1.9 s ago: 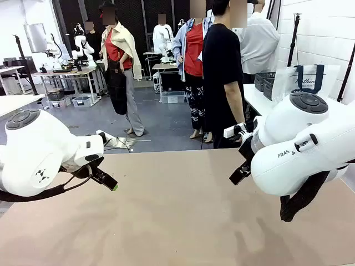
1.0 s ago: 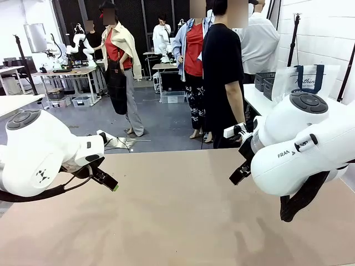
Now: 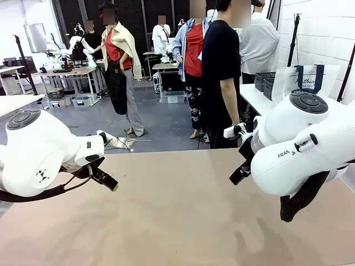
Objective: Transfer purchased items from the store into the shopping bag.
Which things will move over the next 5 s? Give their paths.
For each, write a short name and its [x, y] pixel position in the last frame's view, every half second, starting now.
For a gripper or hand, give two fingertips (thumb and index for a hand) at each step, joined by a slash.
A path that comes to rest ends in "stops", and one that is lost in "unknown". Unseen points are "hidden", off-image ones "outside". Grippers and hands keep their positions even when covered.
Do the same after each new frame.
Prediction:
white shopping bag with navy handles: [304, 90] [300, 89] [296, 89] [286, 88] [267, 91] [242, 100] [214, 124] [194, 148] [181, 166] stops
hand on the left: [243, 136]/[240, 144] [252, 115]/[251, 121] [261, 94]/[262, 98] [258, 81]/[262, 84] [240, 85]/[245, 89] [222, 94]/[227, 99] [205, 109]/[206, 117] [186, 130]/[187, 141] [174, 144]/[174, 156] [174, 140]/[172, 151] [174, 139]/[171, 148]
hand on the right: outside outside outside [264, 99]/[265, 105] [258, 100]/[258, 107] [248, 107]/[242, 115] [229, 127]/[226, 138] [214, 152]/[214, 165] [205, 169]/[207, 182] [223, 148]/[226, 158] [233, 134]/[235, 142]

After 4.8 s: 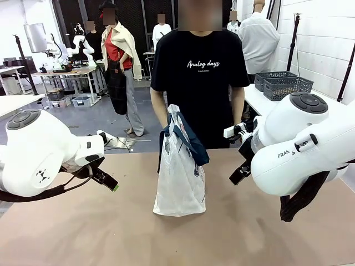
dark gray plastic basket: [288, 89] [288, 89] [288, 89] [288, 89] hidden [288, 89] [288, 89] [288, 89] [287, 83] [287, 74] [293, 84]
brown spiral notebook: [288, 89] [288, 89] [288, 89] [288, 89] hidden [288, 89] [288, 89] [288, 89] [289, 83] [289, 73] [293, 86]
hand on the left: [174, 139]/[171, 148] [174, 139]/[172, 148] [175, 140]/[172, 149] [191, 146]/[189, 155] [218, 157]/[214, 165] [248, 132]/[242, 141] [262, 114]/[261, 121] [277, 96]/[280, 102] [282, 84]/[287, 90] [280, 77]/[286, 83] [281, 85]/[287, 90]
hand on the right: [234, 135]/[237, 144] [230, 131]/[233, 140] [227, 128]/[228, 136] [224, 104]/[222, 114] outside outside outside [264, 87]/[268, 95] [264, 81]/[268, 87] [265, 70]/[268, 72] [265, 77]/[271, 78]
robot's left gripper: [115, 189]/[98, 179] [115, 189]/[98, 179] [116, 189]/[98, 179] [128, 186]/[110, 179] [125, 165]/[106, 162] [131, 137]/[112, 132] [133, 135]/[114, 130] [148, 135]/[126, 134] [161, 129]/[139, 131] [167, 134]/[145, 135] [170, 136]/[147, 139]
robot's right gripper: [252, 170]/[233, 183] [252, 170]/[233, 183] [252, 170]/[233, 183] [248, 168]/[228, 179] [247, 143]/[225, 150] [239, 116]/[216, 121] [237, 113]/[214, 119] [229, 112]/[206, 117] [206, 111]/[182, 113] [201, 114]/[177, 114] [199, 118]/[174, 117]

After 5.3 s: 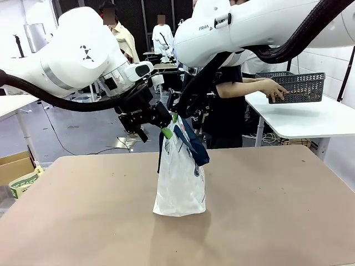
white shopping bag with navy handles: [181, 166] [181, 167] [181, 166] [181, 166] [180, 165] [180, 164] [178, 162] [176, 160] [174, 159] [176, 161] [177, 162]
dark gray plastic basket: [295, 88] [294, 103] [276, 125] [279, 144] [282, 157] [286, 165] [287, 168] [288, 170] stops
brown spiral notebook: [295, 90] [293, 107] [275, 130] [274, 145] [275, 156] [277, 165] [277, 167] [278, 168] [275, 164] [263, 138] [250, 111]
white marker with black cap: hidden hidden hidden hidden hidden [292, 181] [293, 184] [295, 187] stops
yellow-handled tool: hidden hidden [268, 139] [264, 161] [264, 176] [266, 187] [268, 189] [269, 190] stops
hand on the left: [282, 88]/[289, 93] [266, 95]/[275, 104] [243, 108]/[245, 119] [246, 118]/[245, 133] [247, 127]/[245, 144] [246, 135]/[245, 152] [247, 137]/[246, 154] [247, 139]/[247, 155] [248, 137]/[247, 153] [246, 124]/[246, 136] [243, 110]/[245, 118]
hand on the right: [265, 79]/[271, 80] [258, 86]/[265, 88] [248, 104]/[258, 110] [256, 115]/[266, 123] [259, 124]/[270, 132] [259, 131]/[271, 139] [266, 144]/[281, 151] [272, 157]/[291, 164] [279, 168]/[299, 173] [285, 166]/[299, 172] [291, 165]/[300, 171]
robot's left gripper: [170, 138]/[148, 141] [170, 140]/[148, 143] [167, 146]/[145, 147] [167, 145]/[145, 145] [165, 148]/[149, 148] [162, 149]/[156, 149] [157, 149]/[157, 149] [148, 148]/[148, 148] [130, 149]/[129, 149] [128, 151]/[128, 151] [134, 155]/[133, 155]
robot's right gripper: [200, 122]/[175, 122] [201, 130]/[176, 130] [201, 131]/[176, 131] [200, 132]/[175, 132] [196, 134]/[179, 134] [190, 136]/[185, 136] [192, 134]/[192, 134] [200, 135]/[200, 135] [215, 133]/[214, 133] [217, 137]/[217, 137] [221, 136]/[221, 137]

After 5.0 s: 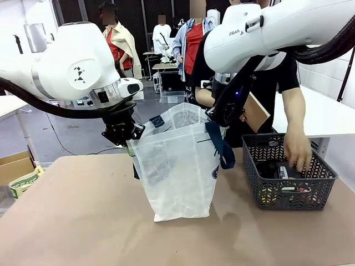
brown spiral notebook: [250, 111] [249, 111] [248, 110] [246, 109] [243, 109] [241, 108] hidden [181, 81] [176, 101] [177, 138] [178, 175]
black stapler: [295, 174] [297, 173] [299, 171] [291, 170] [282, 168] [276, 162] [285, 134] [292, 122] [273, 110] hidden hidden
white marker with black cap: [296, 190] [300, 181] [305, 173] [295, 172] [283, 171] [274, 166] [281, 138] [292, 127] [274, 115] hidden hidden
hand on the left: [243, 110]/[245, 118] [242, 109]/[244, 117] [241, 108]/[243, 116] [240, 107]/[242, 115] [239, 106]/[242, 113] [234, 103]/[238, 110] [216, 93]/[220, 99] [175, 71]/[166, 77] [166, 87]/[155, 95] [169, 102]/[162, 108] [173, 117]/[168, 121]
hand on the right: [291, 165]/[300, 171] [293, 168]/[304, 173] [296, 171]/[309, 174] [287, 171]/[300, 175] [275, 169]/[287, 175] [266, 162]/[277, 170] [271, 133]/[283, 147] [277, 122]/[288, 133] [261, 110]/[270, 121] [240, 96]/[243, 105] [218, 81]/[215, 90]

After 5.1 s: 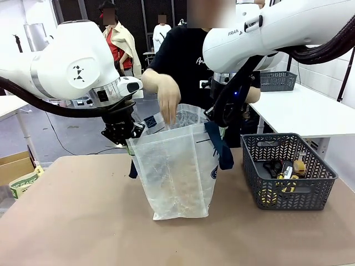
black stapler: hidden [181, 104] [177, 170] [184, 205] stops
black-handled scissors: [273, 172] [273, 172] [273, 172] [273, 172] [273, 172] [273, 174] [272, 174] [271, 163] [273, 141] [261, 128] [234, 111]
yellow and black utility knife: [289, 185] [289, 185] [289, 185] [289, 185] [289, 185] [287, 185] [285, 183] [285, 168] [288, 141] [285, 129] [281, 123]
yellow-handled tool: [270, 191] [270, 191] [270, 191] [270, 191] [270, 191] [270, 191] [271, 189] [277, 173] [284, 146] [270, 129] [240, 109]
white marker with blue end: [287, 173] [287, 173] [287, 173] [287, 173] [287, 173] [286, 174] [284, 172] [283, 155] [283, 133] [283, 123] [283, 117]
tape roll in dispenser: [300, 165] [300, 165] [300, 165] [300, 166] [301, 168] hidden hidden hidden [281, 166] stops
hand on the left: [174, 120]/[169, 124] [165, 84]/[161, 93] [162, 91]/[160, 98] [196, 103]/[195, 111] [248, 117]/[247, 124] [266, 145]/[263, 153] [276, 170]/[267, 179] [280, 160]/[267, 170] [280, 138]/[273, 152] [266, 124]/[263, 136] [238, 104]/[238, 115]
hand on the right: [214, 78]/[210, 87] [177, 98]/[177, 112] [160, 122]/[166, 135] [203, 129]/[208, 144] [270, 156]/[277, 166] [284, 167]/[293, 175] [284, 171]/[293, 178] [281, 155]/[290, 164] [278, 133]/[287, 141] [277, 123]/[283, 131] [264, 111]/[267, 119]

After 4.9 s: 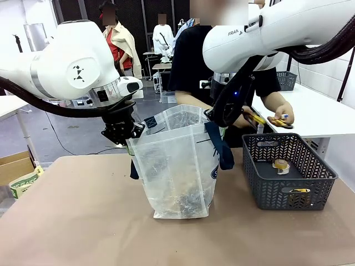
black-handled scissors: [248, 120] [177, 75] [172, 123] hidden hidden hidden hidden hidden hidden hidden hidden
yellow and black utility knife: [281, 123] hidden [191, 92] [180, 105] [176, 135] [181, 193] stops
yellow-handled tool: [255, 118] [179, 74] [172, 139] [177, 198] stops
white marker with blue end: [283, 117] hidden hidden [191, 91] [180, 118] hidden hidden hidden hidden hidden hidden
small yellow cutter: [299, 191] [299, 191] [299, 191] [299, 191] [299, 191] [299, 191] [299, 191] [299, 191] [298, 191] [285, 173] [281, 183]
hand on the left: [252, 113]/[251, 123] [183, 69]/[184, 81] [175, 125]/[166, 135] [170, 130]/[162, 140] [175, 67]/[172, 78] [195, 65]/[198, 69] [224, 104]/[228, 112] [292, 176]/[283, 181] [294, 187]/[287, 191] [283, 167]/[279, 177] [278, 173]/[275, 182]
hand on the right: [276, 118]/[281, 125] [216, 84]/[213, 94] [194, 77]/[191, 88] [183, 89]/[180, 100] [171, 117]/[181, 126] [198, 79]/[197, 94] [271, 159]/[291, 171] [276, 156]/[287, 163] [263, 148]/[270, 158] [259, 143]/[267, 154] [257, 142]/[265, 154]

